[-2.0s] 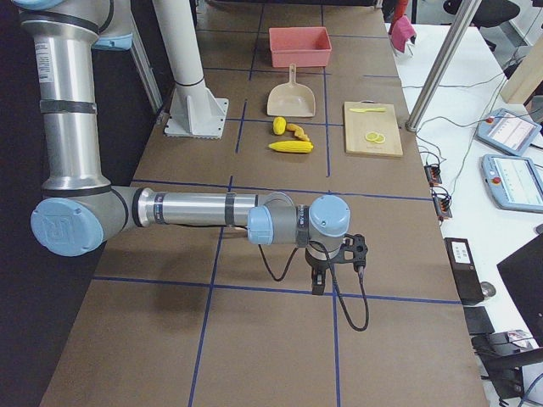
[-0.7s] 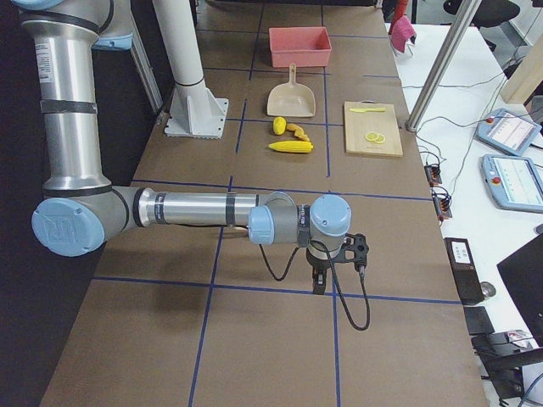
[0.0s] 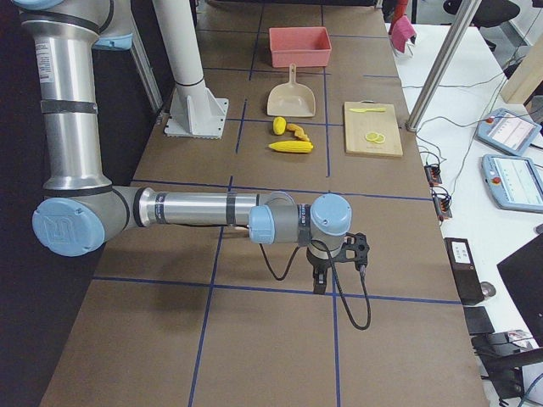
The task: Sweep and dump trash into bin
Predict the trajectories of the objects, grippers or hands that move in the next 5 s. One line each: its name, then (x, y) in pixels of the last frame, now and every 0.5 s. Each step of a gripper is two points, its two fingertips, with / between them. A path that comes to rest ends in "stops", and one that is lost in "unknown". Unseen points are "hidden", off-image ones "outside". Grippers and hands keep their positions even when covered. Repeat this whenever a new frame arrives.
robot's left gripper: outside outside (315, 13)/(308, 19) (320, 14)/(310, 20) (321, 25)/(308, 30) (313, 40)/(298, 45) (310, 48)/(292, 50) (306, 53)/(288, 54) stops
robot's right gripper: (318, 257)/(318, 287) (319, 256)/(318, 286) (319, 255)/(318, 285) (321, 246)/(322, 275) (320, 229)/(323, 257) (314, 204)/(315, 229) (300, 194)/(298, 216) (275, 207)/(273, 230) (265, 218)/(263, 240) (261, 220)/(260, 239) (260, 226)/(259, 235)

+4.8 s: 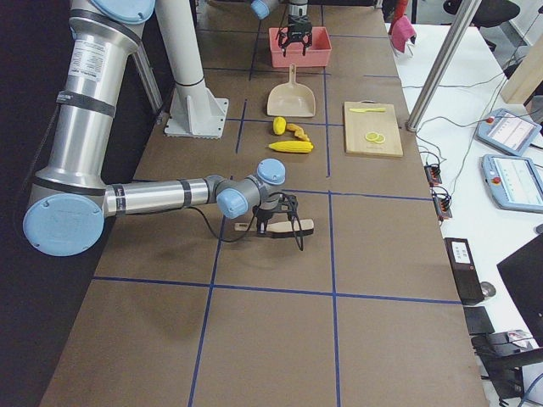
beige hand brush with black bristles: (280, 228) (282, 225) (285, 217) (291, 198) (297, 180) (298, 173) (298, 170) (297, 167) (297, 165) stops
robot's left gripper: (303, 56)/(285, 57) (303, 56)/(285, 57) (300, 59)/(282, 59) (296, 66)/(278, 66) (300, 71)/(282, 69) (301, 74)/(284, 72) (301, 76)/(284, 74) (300, 77)/(284, 75) (299, 79)/(283, 77) (298, 78)/(289, 78) (299, 74)/(293, 74)
robot's right gripper: (260, 224)/(260, 236) (260, 227)/(260, 233) (264, 216)/(264, 222) (274, 194)/(274, 199) (279, 176)/(279, 182) (279, 166)/(279, 172) (279, 164)/(278, 169) (277, 163)/(277, 169) (276, 161)/(276, 167) stops

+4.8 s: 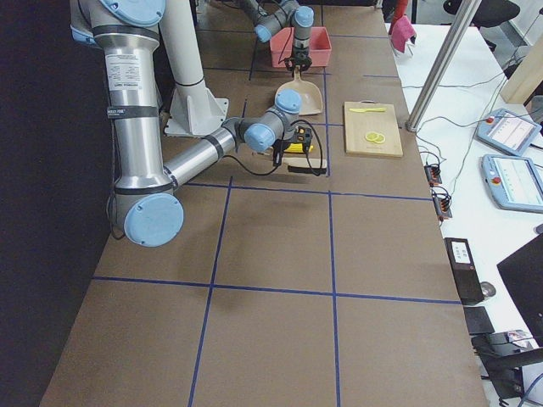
beige hand brush with black bristles: (296, 164) (293, 162) (289, 159) (286, 156) (284, 149) (282, 142) (280, 135) (278, 127) (274, 121) (276, 116) (279, 111)
beige dustpan: (299, 95) (295, 96) (291, 98) (287, 100) (286, 101) (284, 103) (286, 105) (290, 107) stops
yellow corn cob: (291, 147) (291, 147) (291, 147) (291, 146) (291, 143) (291, 139) (290, 133) (289, 126) (289, 122) stops
yellow lemon-shaped toy: hidden hidden hidden hidden hidden (279, 127) (277, 123) (274, 117) (273, 111) (272, 114) (272, 117)
tan ginger root: (298, 131) (298, 131) (298, 131) (298, 131) (297, 130) (296, 129) (295, 120) (293, 107) (290, 111) stops
robot's left gripper: (299, 76)/(293, 76) (299, 72)/(293, 72) (296, 71)/(290, 71) (289, 77)/(282, 77) (287, 79)/(281, 79) (287, 80)/(281, 80) (288, 81)/(281, 81) (290, 86)/(284, 85) stops
robot's right gripper: (276, 160)/(275, 165) (273, 158)/(272, 164) (270, 158)/(269, 163) (267, 152)/(266, 157) (264, 144)/(264, 148) (264, 137)/(264, 141) (263, 133)/(263, 137) (259, 126)/(259, 130) (257, 118)/(257, 123) (259, 112)/(260, 116) (262, 108)/(263, 112)

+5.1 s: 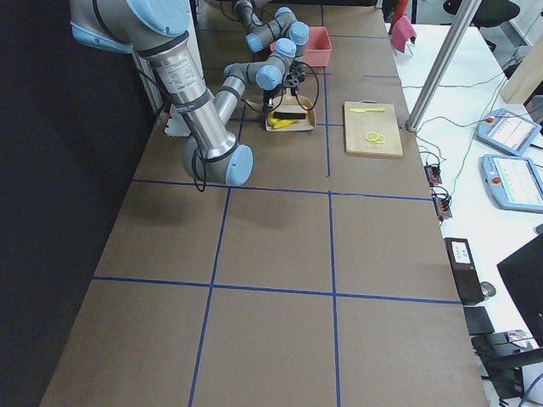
beige hand brush with black bristles: (279, 110) (287, 105) (295, 100) (302, 106) (309, 112) (315, 118) (311, 146) (306, 176) (300, 201) (293, 204) (287, 210)
beige dustpan: (291, 111) (289, 111) (287, 110) (298, 89) (308, 68) (318, 47) (314, 32) (310, 18) (305, 5) (302, 7) (300, 9)
yellow corn cob: (287, 121) (287, 120) (288, 117) (298, 94) (308, 72) (318, 49) (315, 34) (311, 19) (307, 6) (304, 8) (301, 11)
yellow lemon-shaped toy: (272, 118) (271, 116) (270, 114) hidden hidden hidden hidden hidden (292, 11) (289, 14) (286, 17)
tan ginger root: (288, 111) (285, 110) (283, 109) hidden hidden hidden hidden hidden (295, 3) (294, 4) (293, 7)
robot's left gripper: (291, 88)/(285, 88) (287, 91)/(281, 91) (284, 92)/(279, 91) (289, 88)/(283, 87) (297, 65)/(290, 64) (299, 35)/(294, 35) (297, 9)/(292, 10) outside outside outside outside
robot's right gripper: (263, 107)/(264, 112) (272, 102)/(273, 106) (279, 97)/(279, 102) (282, 94)/(282, 99) (286, 98)/(285, 103) (293, 115)/(293, 120) (296, 147)/(297, 153) (292, 180)/(293, 186) (276, 198)/(276, 205) (271, 199)/(270, 205) (266, 206)/(265, 212)

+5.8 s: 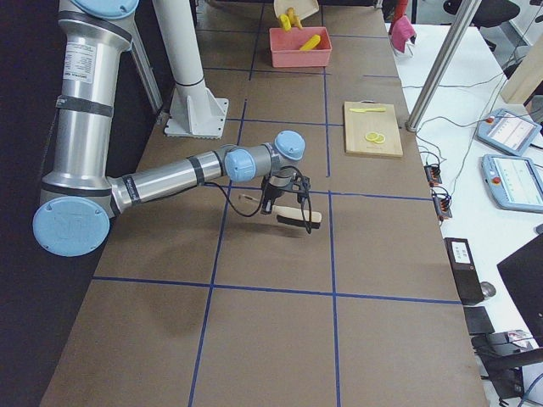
beige hand brush with black bristles: (286, 212) (283, 214) (281, 217) (278, 227) stops
beige dustpan: (296, 3) (294, 3) (293, 3) (294, 4) (296, 8) (298, 13) (300, 19) (298, 42) (296, 65) (294, 88) (293, 92)
robot's left gripper: outside outside outside outside outside outside outside (298, 30)/(292, 30) (298, 54)/(292, 53) (298, 70)/(292, 69) (294, 76)/(288, 75)
robot's right gripper: (265, 207)/(264, 213) (264, 208)/(263, 214) (260, 213)/(259, 219) (258, 223)/(257, 229) (257, 223)/(256, 230) (259, 214)/(257, 231) (266, 207)/(264, 229) (282, 206)/(278, 230) (291, 205)/(288, 228) (294, 202)/(291, 226) (295, 201)/(293, 224)

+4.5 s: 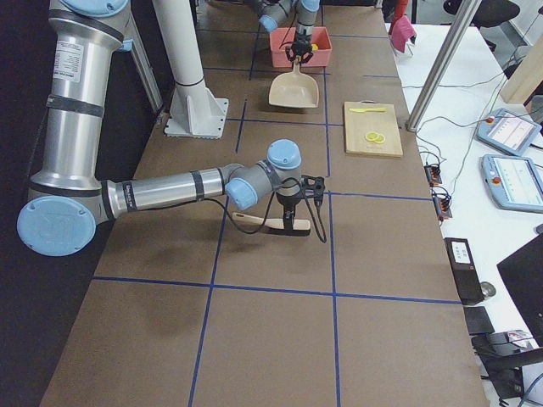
robot's left gripper: (298, 70)/(292, 69) (294, 76)/(288, 75) (295, 76)/(289, 75) (297, 77)/(291, 76) (299, 77)/(287, 76) (302, 75)/(285, 73) (316, 59)/(299, 60) (331, 22)/(318, 29) outside/(317, 5) outside outside
robot's right gripper: (294, 203)/(291, 226) (295, 201)/(293, 224) (296, 200)/(294, 224) (296, 200)/(294, 223) (297, 200)/(295, 223) (297, 199)/(295, 222) (301, 199)/(299, 223) (312, 202)/(311, 227) (309, 215)/(312, 242) (292, 231)/(293, 260) (292, 232)/(293, 261)

